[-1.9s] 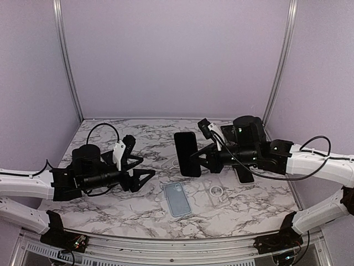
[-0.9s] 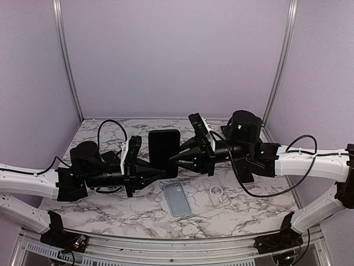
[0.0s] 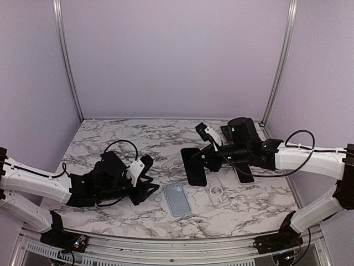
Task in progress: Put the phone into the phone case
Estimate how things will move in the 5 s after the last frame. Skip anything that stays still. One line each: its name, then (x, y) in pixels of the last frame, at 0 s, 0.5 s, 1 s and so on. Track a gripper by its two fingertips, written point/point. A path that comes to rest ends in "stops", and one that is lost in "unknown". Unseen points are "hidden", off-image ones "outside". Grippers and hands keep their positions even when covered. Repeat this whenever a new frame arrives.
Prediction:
black phone: (194, 166) (199, 188) (195, 192) (189, 183) (176, 194) (178, 198) (178, 202) (176, 200) (174, 198) (172, 196) (172, 196)
robot's left gripper: (152, 180)/(158, 186) (156, 189)/(160, 193) (162, 191)/(166, 194) (156, 178)/(163, 185) (147, 176)/(155, 182) (148, 177)/(155, 183) (148, 176)/(155, 182) (149, 173)/(159, 180) (150, 176)/(153, 178) (152, 194)/(153, 194) (156, 191)/(156, 191)
robot's right gripper: (192, 159)/(193, 158) (196, 180)/(197, 180) (193, 184)/(194, 183) (189, 170)/(190, 168) (178, 191)/(177, 189) (180, 194)/(180, 192) (179, 197)/(179, 196) (178, 193)/(177, 192) (176, 190)/(175, 189) (172, 188)/(172, 185) (171, 188)/(171, 185)

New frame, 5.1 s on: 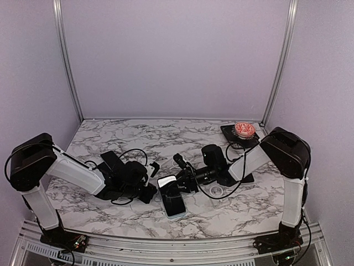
robot's right gripper: (170, 189)/(170, 185) (171, 191)/(172, 184) (171, 194)/(174, 183) (172, 190)/(178, 175) (185, 184)/(188, 183) (183, 186)/(183, 186) (181, 187)/(181, 187) (181, 191)/(189, 186) (184, 209)/(189, 206) (179, 207)/(184, 203) (180, 206)/(183, 203)

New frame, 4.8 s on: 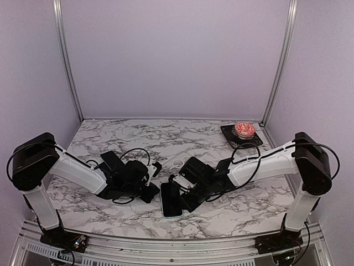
robot's left gripper: (157, 190)/(159, 191) (157, 190)/(159, 191) (156, 189)/(159, 190) (150, 172)/(161, 177) (120, 150)/(143, 153) (118, 154)/(141, 158) (119, 156)/(142, 160) (120, 156)/(143, 161) (125, 161)/(147, 167) (132, 161)/(151, 160) (145, 175)/(160, 170)
robot's right gripper: (181, 208)/(183, 207) (176, 183)/(181, 180) (171, 189)/(172, 188) (171, 189)/(190, 178) (171, 161)/(194, 154) (157, 200)/(180, 191) (162, 211)/(185, 203) (162, 210)/(181, 203) (163, 209)/(181, 201) (169, 207)/(185, 197) (171, 205)/(186, 196)

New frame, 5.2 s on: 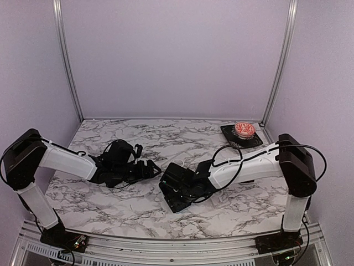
black phone: (173, 196) (174, 195) (174, 193) (178, 188) (175, 177) (172, 170) (172, 173) (171, 179) (172, 184) (171, 185) (171, 180)
light blue phone case: (173, 196) (174, 195) (174, 193) (178, 189) (175, 177) (172, 170) (172, 173) (171, 179) (171, 184) (171, 185) (171, 179)
robot's left gripper: (145, 176)/(161, 171) (144, 174)/(160, 169) (143, 172)/(159, 167) (145, 170)/(160, 166) (152, 163)/(164, 158) (159, 156)/(163, 154) (165, 154)/(166, 154) (164, 166)/(165, 168) (166, 172)/(167, 174) (166, 172)/(166, 175) (164, 166)/(166, 177)
robot's right gripper: (171, 205)/(186, 196) (168, 205)/(184, 195) (171, 202)/(185, 193) (174, 196)/(189, 187) (172, 182)/(187, 174) (165, 178)/(181, 168) (167, 181)/(187, 166) (185, 172)/(194, 149) (174, 172)/(174, 168) (175, 182)/(176, 165) (176, 185)/(177, 183)

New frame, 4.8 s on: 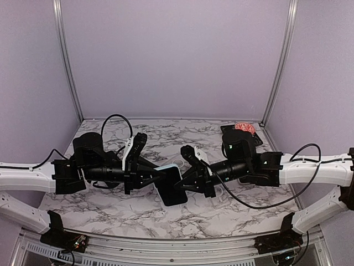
black phone: (170, 185) (173, 170) (171, 162) (170, 163) (171, 163) (170, 162) (173, 158) (192, 151) (214, 151) (213, 151) (211, 151)
light blue phone case: (170, 185) (173, 169) (171, 161) (170, 163) (171, 163) (170, 162) (173, 158) (192, 151) (214, 151) (213, 152) (211, 152)
robot's left gripper: (165, 173)/(165, 175) (166, 163)/(169, 176) (167, 168)/(168, 170) (167, 170)/(167, 172) (167, 170)/(167, 172) (167, 169)/(167, 171) (167, 169)/(167, 171) (148, 143)/(169, 152) (139, 148)/(161, 155) (137, 148)/(160, 155) (131, 150)/(154, 155)
robot's right gripper: (175, 185)/(175, 184) (179, 169)/(179, 167) (176, 179)/(177, 155) (178, 183)/(177, 180) (178, 184)/(178, 182) (181, 188)/(180, 163) (174, 167)/(174, 166) (202, 151)/(203, 150) (212, 150)/(213, 150) (210, 148)/(211, 148) (212, 149)/(216, 150)

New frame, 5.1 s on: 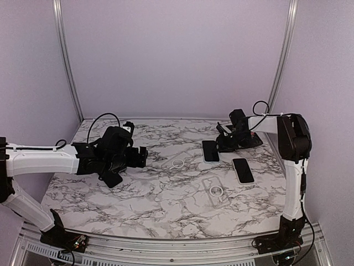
clear phone case with ring: (178, 163) (178, 163) (177, 163) (179, 164) (183, 170) (186, 176) (188, 177) (190, 175) (190, 176) (189, 187) hidden
clear phone case with ring: (216, 192) (216, 192) (216, 192) (216, 192) (216, 192) (216, 192) (220, 206) (227, 231) stops
robot's left gripper: (124, 151)/(147, 153) (111, 153)/(134, 152) (115, 158)/(137, 157) (117, 160)/(138, 159) (117, 161)/(139, 160) (120, 162)/(141, 163) (122, 164)/(143, 164) (122, 164)/(143, 165) (122, 164)/(143, 165) (120, 166)/(141, 168) (113, 160)/(134, 161)
robot's right gripper: (214, 151)/(220, 152) (209, 147)/(221, 144) (183, 156)/(195, 151) (193, 157)/(194, 157) (195, 183)/(195, 183) (185, 182)/(196, 167) (183, 192)/(185, 179) (178, 181)/(178, 181) (177, 166)/(177, 166) (177, 175)/(177, 175) (173, 201)/(173, 201)

